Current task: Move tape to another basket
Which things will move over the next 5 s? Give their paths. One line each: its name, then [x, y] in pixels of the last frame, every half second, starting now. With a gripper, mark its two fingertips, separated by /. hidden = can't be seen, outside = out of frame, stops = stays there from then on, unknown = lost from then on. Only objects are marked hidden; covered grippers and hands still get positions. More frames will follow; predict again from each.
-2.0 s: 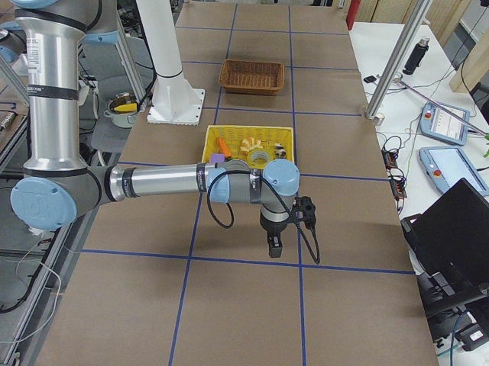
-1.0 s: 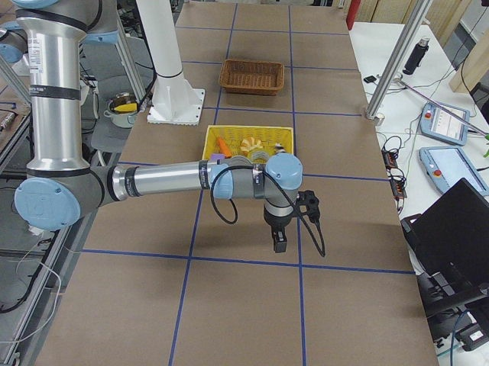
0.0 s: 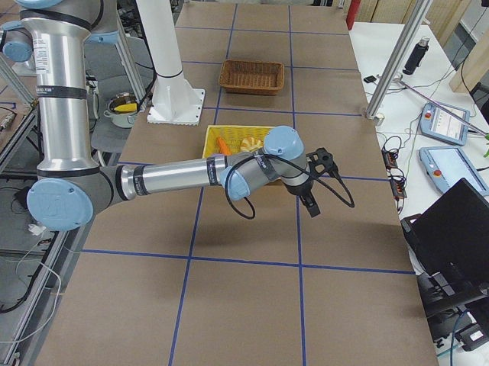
yellow tape roll: hidden hidden [259, 162] [259, 162] [259, 162] [271, 153] [289, 141] [301, 124] [307, 101] [312, 79] [309, 69]
robot's left gripper: outside outside outside outside outside outside outside outside [308, 15]/[304, 16] [298, 39]/[292, 35] [292, 54]/[284, 49]
robot's right gripper: [301, 191]/[314, 213] [299, 149]/[308, 169] [287, 147]/[295, 163] [272, 153]/[279, 166] [263, 158]/[270, 170] [262, 163]/[265, 168] [281, 160]/[283, 164] [309, 125]/[310, 129] [315, 95]/[316, 99] [315, 80]/[316, 84] [308, 67]/[310, 71]

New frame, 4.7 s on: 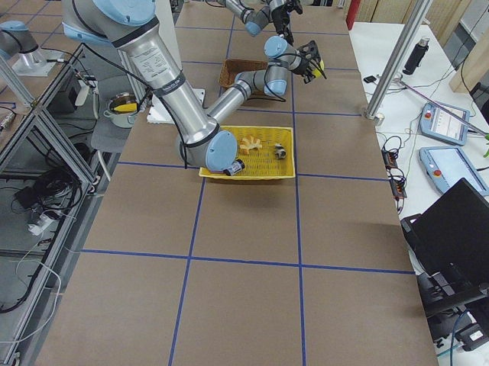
yellow tape roll: [315, 69] [305, 68] [296, 67] [295, 67] [294, 66] [292, 65] [284, 63] [276, 61] [269, 62] [265, 70] [262, 76]
robot's left gripper: [293, 49]/[286, 44] [292, 55]/[285, 50] [294, 54]/[287, 49] [294, 55]/[288, 50] [293, 56]/[290, 53] [294, 57]/[290, 54] [290, 58]/[288, 54] [279, 54]/[281, 49] [268, 60]/[270, 55] [263, 69]/[264, 65] [264, 72]/[264, 69]
robot's right gripper: [313, 74]/[315, 78] [302, 65]/[304, 69] [295, 72]/[296, 76] [293, 70]/[294, 74] [293, 69]/[294, 73] [289, 62]/[294, 77] [302, 78]/[306, 95] [320, 117]/[327, 134] [318, 165]/[328, 187] [308, 199]/[318, 224] [306, 203]/[316, 229]

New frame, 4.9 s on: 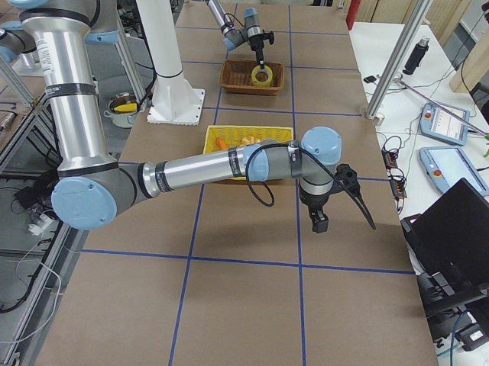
robot's left gripper: [264, 71]/[264, 68] [267, 69]/[266, 64] [284, 50]/[282, 45] [304, 18]/[301, 19] outside outside outside stops
robot's right gripper: [306, 203]/[316, 229] [305, 204]/[315, 230] [304, 206]/[314, 232] [296, 216]/[304, 242] [283, 227]/[289, 255] [279, 231]/[284, 258] [275, 233]/[280, 261] stops

